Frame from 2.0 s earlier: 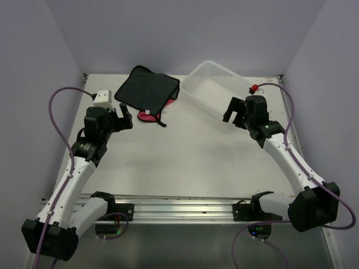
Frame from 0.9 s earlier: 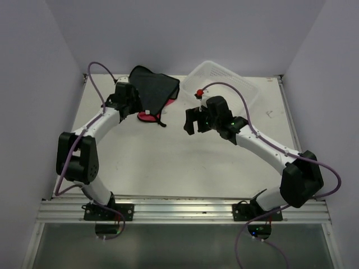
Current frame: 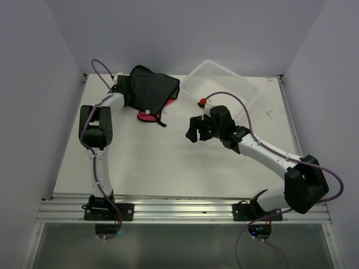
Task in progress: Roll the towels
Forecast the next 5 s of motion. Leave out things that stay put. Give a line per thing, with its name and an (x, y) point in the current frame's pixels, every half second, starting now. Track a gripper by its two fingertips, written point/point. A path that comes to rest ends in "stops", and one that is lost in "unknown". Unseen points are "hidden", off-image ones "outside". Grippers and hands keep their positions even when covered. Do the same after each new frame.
yellow and grey towel: (148, 91) (148, 91) (144, 77) (148, 96) (163, 157) (164, 159) (164, 159) (167, 161) (182, 158) (189, 156) (189, 156)
robot's left gripper: (123, 104)/(132, 100) (127, 101)/(127, 101) (131, 79)/(131, 79) (133, 90)/(133, 90) (157, 159)/(165, 156) (151, 166)/(163, 162) (135, 170)/(146, 163) (135, 172)/(146, 165) (151, 157)/(163, 153) (161, 137)/(170, 135) (164, 141)/(167, 140)
robot's right gripper: (187, 135)/(198, 131) (187, 135)/(198, 131) (186, 136)/(198, 133) (189, 134)/(201, 132) (193, 142)/(205, 140) (179, 128)/(190, 124) (154, 137)/(163, 131) (168, 136)/(168, 136) (205, 142)/(211, 141) (216, 131)/(230, 134) (214, 136)/(225, 138)

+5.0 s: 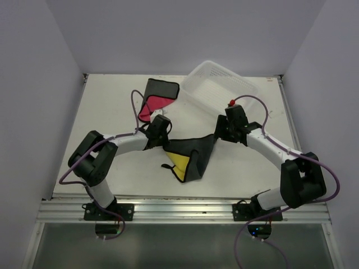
yellow and grey towel: (189, 156) (184, 153) (180, 151) (178, 150) (176, 150) (175, 149) (176, 138) (179, 133) (181, 139) (181, 149) (178, 154)
robot's left gripper: (164, 141)/(167, 140) (161, 143)/(161, 143) (154, 134)/(154, 134) (153, 134)/(153, 134) (154, 134)/(154, 134) (150, 133)/(150, 133) (148, 123)/(148, 123) (143, 111)/(143, 111) (143, 119)/(143, 119) (143, 127)/(143, 127) (145, 127)/(145, 127)
robot's right gripper: (214, 136)/(225, 138) (216, 136)/(225, 138) (208, 136)/(213, 138) (200, 130)/(206, 132) (198, 129)/(202, 130) (196, 130)/(196, 130) (205, 119)/(205, 119) (214, 115)/(214, 115) (220, 128)/(220, 128) (222, 140)/(222, 140) (215, 140)/(215, 140)

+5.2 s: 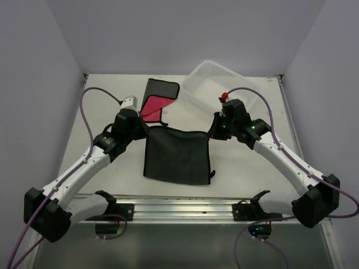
yellow and grey towel: (177, 156) (173, 140) (172, 138) (172, 138) (172, 138) (173, 138) (175, 139) (175, 144) (175, 146) stops
robot's left gripper: (148, 128)/(148, 128) (147, 112)/(147, 112) (150, 108)/(150, 108) (142, 121)/(142, 121) (144, 106)/(144, 106) (153, 109)/(153, 109) (150, 118)/(150, 118) (147, 122)/(147, 122) (144, 127)/(144, 127) (143, 139)/(143, 139) (144, 140)/(144, 140)
robot's right gripper: (208, 134)/(208, 134) (201, 119)/(201, 119) (202, 112)/(202, 112) (211, 128)/(211, 128) (210, 114)/(210, 114) (200, 117)/(200, 117) (205, 121)/(205, 121) (206, 130)/(206, 130) (203, 138)/(203, 138) (204, 147)/(204, 147) (204, 151)/(204, 151)

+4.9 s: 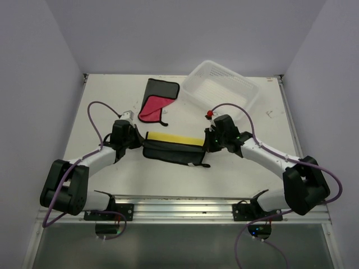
robot's left gripper: (144, 140)/(144, 140) (144, 143)/(144, 143) (141, 147)/(144, 146) (139, 143)/(144, 142) (141, 137)/(145, 136) (143, 136)/(147, 135) (144, 136)/(147, 136) (146, 138)/(148, 137) (152, 138)/(152, 138) stops
robot's right gripper: (204, 148)/(204, 148) (204, 153)/(204, 153) (204, 159)/(207, 158) (201, 149)/(203, 149) (199, 149)/(199, 149) (198, 156)/(198, 156) (196, 160)/(197, 160) (196, 161)/(196, 161) (191, 145)/(192, 145) (172, 135)/(173, 135) (162, 137)/(162, 137)

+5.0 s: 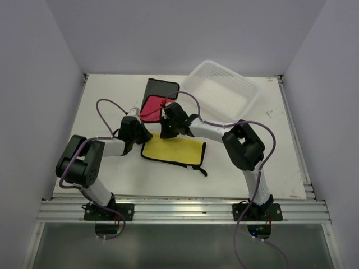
yellow and grey towel: (173, 150) (172, 150) (172, 150) (172, 150) (171, 150) (171, 150) (171, 151) (171, 151) (170, 151) (175, 150) (190, 148)
robot's left gripper: (152, 135)/(152, 135) (150, 135)/(150, 135) (148, 135)/(148, 135) (147, 136)/(147, 136) (146, 136)/(146, 136) (145, 139)/(145, 139) (141, 128)/(145, 127) (131, 126)/(143, 123) (123, 127)/(140, 122) (112, 120)/(132, 116) (115, 122)/(134, 118)
robot's right gripper: (162, 137)/(162, 137) (162, 139)/(163, 138) (171, 138)/(173, 138) (179, 140)/(181, 140) (194, 140)/(197, 140) (193, 139)/(197, 139) (203, 144)/(208, 144) (202, 153)/(207, 154) (198, 154)/(202, 155) (204, 154)/(204, 154) (223, 142)/(223, 142)

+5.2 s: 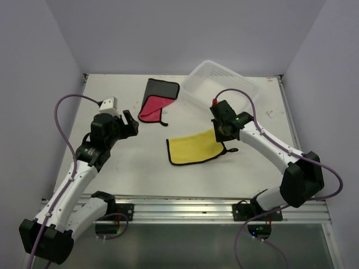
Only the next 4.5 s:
yellow and grey towel: (196, 147) (191, 149) (187, 150) (184, 151) stops
robot's left gripper: (122, 125)/(138, 123) (150, 143)/(150, 143) (162, 151)/(162, 151) (165, 152)/(165, 152) (166, 152)/(166, 152) (166, 152)/(166, 152) (166, 152)/(166, 152) (162, 151)/(162, 151) (165, 131)/(165, 131) (174, 133)/(174, 133)
robot's right gripper: (221, 139)/(221, 139) (206, 139)/(206, 139) (193, 142)/(193, 142) (180, 145)/(180, 145) (172, 148)/(172, 148) (171, 150)/(171, 150) (167, 150)/(170, 149) (187, 132)/(187, 132) (191, 134)/(191, 134) (190, 137)/(190, 137)

